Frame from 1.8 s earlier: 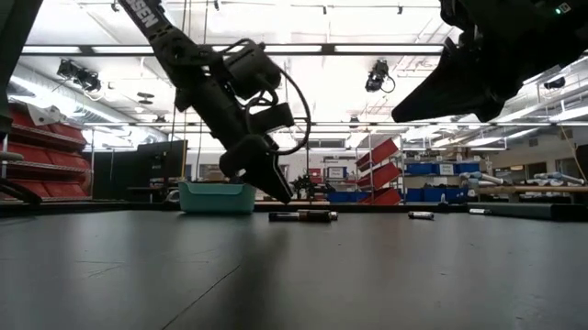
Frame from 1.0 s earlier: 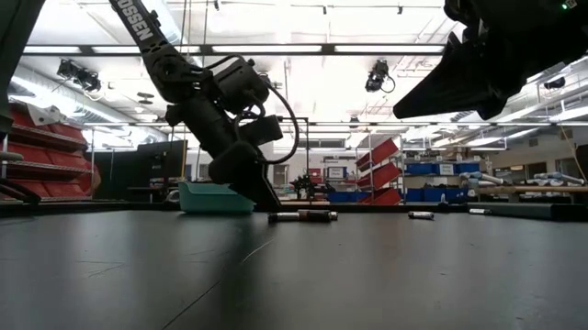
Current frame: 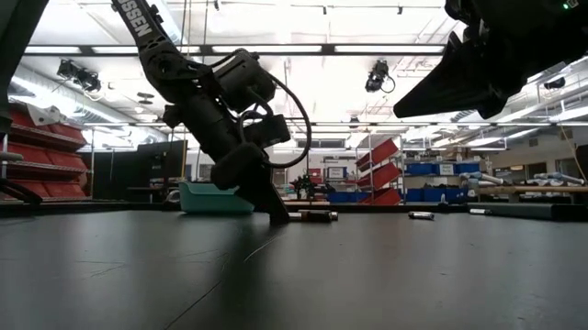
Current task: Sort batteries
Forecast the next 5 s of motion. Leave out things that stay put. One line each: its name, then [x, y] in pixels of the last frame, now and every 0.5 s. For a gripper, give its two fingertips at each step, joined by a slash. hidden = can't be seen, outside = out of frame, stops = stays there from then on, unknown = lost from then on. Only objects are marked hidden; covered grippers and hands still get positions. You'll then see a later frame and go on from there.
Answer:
black and silver battery with blue end: [286, 216] [277, 174] [233, 178] hidden hidden hidden hidden hidden hidden hidden hidden
left gripper: [281, 224]/[286, 219] [278, 179]/[283, 175] [233, 179]/[238, 176] [243, 180]/[248, 176] [266, 181]/[272, 177] [294, 194]/[300, 186] [316, 221]/[322, 214] [306, 223]/[311, 218] [310, 206]/[317, 198] [308, 215]/[315, 208] [306, 225]/[313, 219]
right gripper: [397, 117]/[393, 109] [406, 121]/[402, 113] [403, 117]/[400, 108] [401, 111]/[398, 102] [399, 105]/[396, 96] stops

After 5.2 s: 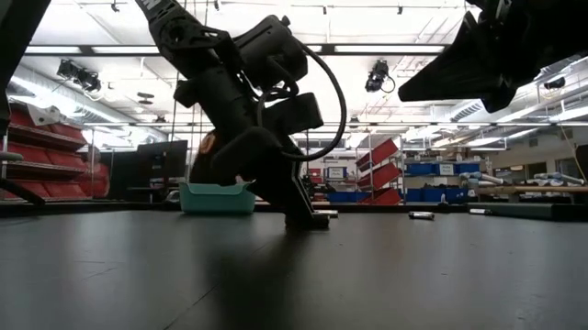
copper and black battery: [308, 221] [187, 175] [66, 129] hidden hidden hidden hidden hidden hidden hidden hidden
left gripper: [305, 228]/[312, 223] [186, 182]/[194, 176] [67, 135]/[76, 130] outside outside outside [125, 57]/[130, 52] [156, 82]/[161, 76] [207, 84]/[210, 79] [231, 107]/[235, 101] [238, 112]/[242, 105]
right gripper: [401, 101]/[398, 92] [407, 111]/[403, 103] [412, 121]/[409, 114] [396, 124]/[393, 116] [388, 122]/[386, 114] [376, 123]/[374, 116] [342, 149]/[339, 143] [335, 160]/[332, 154] [375, 197]/[372, 192] [407, 201]/[401, 196] [416, 212]/[409, 207]

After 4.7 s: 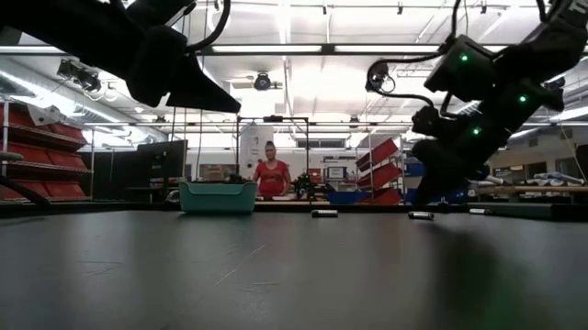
black and silver battery: [421, 215] [415, 215] [404, 216] [377, 217] [350, 218] [340, 220] [296, 183] [244, 137] [233, 144] hidden hidden
left gripper: [237, 113]/[241, 106] [238, 112]/[242, 105] [235, 109]/[239, 102] [214, 102]/[219, 95] [194, 94]/[198, 88] [197, 95]/[202, 89] [198, 94]/[203, 87] [198, 92]/[203, 86] [195, 110]/[199, 104] [183, 112]/[187, 106] [180, 112]/[184, 105]
right gripper: [418, 208]/[412, 203] [414, 215]/[408, 209] [407, 218]/[399, 212] [381, 208]/[373, 201] [356, 198]/[347, 190] [333, 221]/[325, 213] [288, 188]/[283, 181] [239, 141]/[235, 136] [232, 149]/[228, 144] [231, 179]/[227, 176] [233, 149]/[228, 146]

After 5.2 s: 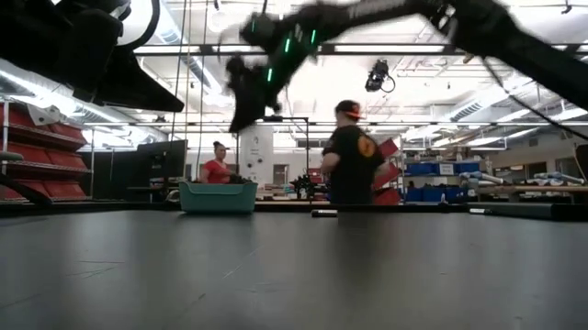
black and silver battery: [324, 214] [324, 214] [324, 214] [324, 214] [324, 214] [324, 214] [323, 213] [317, 212] [310, 210] [283, 191] [238, 156]
left gripper: [180, 112]/[184, 105] [198, 114]/[202, 107] [252, 133]/[256, 128] [299, 171]/[304, 165] [324, 196]/[331, 191] [322, 206]/[325, 200] [326, 210]/[331, 205] [316, 211]/[323, 206] [307, 212]/[314, 207] [278, 195]/[284, 190] [227, 163]/[232, 160]
right gripper: [233, 134]/[229, 130] [279, 141]/[275, 137] [343, 165]/[339, 158] [383, 157]/[376, 148] [406, 138]/[399, 129] [409, 134]/[403, 125] [409, 133]/[403, 124] [410, 132]/[404, 123] [410, 131]/[405, 122] [412, 129]/[407, 119] [413, 125]/[408, 113]

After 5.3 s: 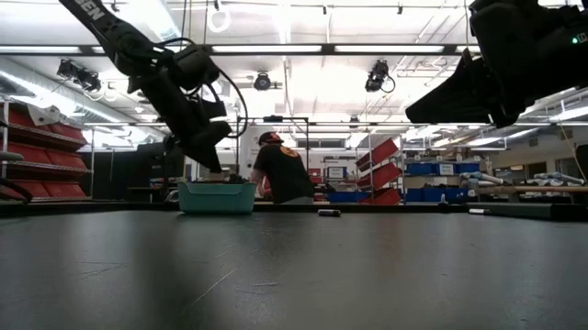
black and silver battery: [329, 213] [329, 213] [329, 213] [329, 213] [329, 213] [329, 213] [329, 213] [329, 213] [329, 213] [318, 212] [278, 183]
left gripper: [215, 173]/[221, 171] [248, 181]/[254, 178] [281, 189]/[286, 185] [306, 194]/[312, 190] [302, 191]/[310, 187] [291, 183]/[298, 179] [277, 166]/[283, 160] [275, 153]/[281, 147] [274, 139]/[279, 134] [268, 120]/[272, 115] [244, 113]/[248, 108]
right gripper: [411, 123]/[405, 112] [411, 123]/[406, 112] [411, 123]/[406, 112] [413, 125]/[407, 114] [412, 139]/[407, 130] [387, 159]/[383, 151] [352, 174]/[348, 168] [341, 194]/[335, 188] [330, 214]/[322, 209] [316, 217]/[309, 212] [276, 187]/[271, 183]

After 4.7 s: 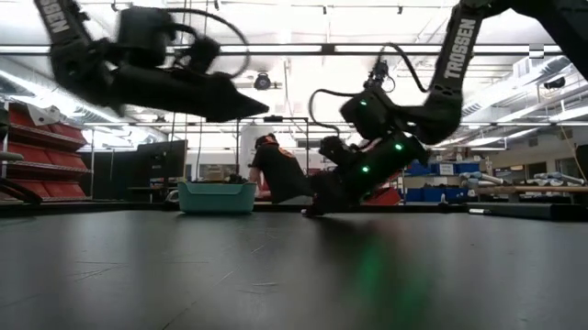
black and silver battery: [312, 212] [255, 163] [228, 150] hidden hidden hidden hidden hidden hidden hidden hidden
left gripper: [266, 112]/[269, 107] [230, 114]/[233, 108] [211, 97]/[215, 92] [208, 107]/[211, 102] [207, 112]/[210, 107] stops
right gripper: [311, 216]/[304, 212] [253, 168]/[249, 164] [226, 153]/[222, 150] [229, 181]/[225, 177] [285, 175]/[280, 172] [354, 161]/[348, 159] [438, 187]/[430, 185] [464, 204]/[454, 202] [469, 207]/[459, 206] [474, 210]/[464, 209] [475, 212]/[466, 212]

